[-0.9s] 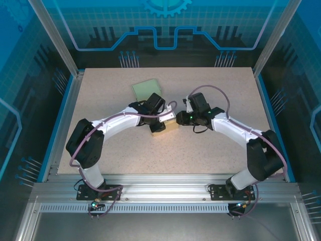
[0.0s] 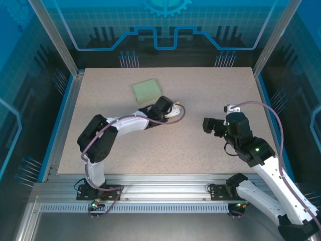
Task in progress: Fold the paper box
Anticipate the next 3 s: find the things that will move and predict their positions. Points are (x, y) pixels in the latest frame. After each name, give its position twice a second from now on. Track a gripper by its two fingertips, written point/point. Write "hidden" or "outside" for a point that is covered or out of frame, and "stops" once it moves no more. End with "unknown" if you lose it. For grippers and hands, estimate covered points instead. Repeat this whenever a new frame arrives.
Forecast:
robot's left gripper: (162, 109)/(164, 114) (167, 110)/(171, 126) (162, 106)/(174, 123) (101, 112)/(122, 114) (97, 122)/(115, 121) (104, 117)/(121, 117) (104, 112)/(120, 111)
robot's right gripper: (208, 119)/(227, 121) (207, 120)/(227, 122) (210, 119)/(230, 121) (213, 113)/(233, 115) (211, 119)/(229, 117) (215, 115)/(234, 114) (208, 119)/(225, 116)

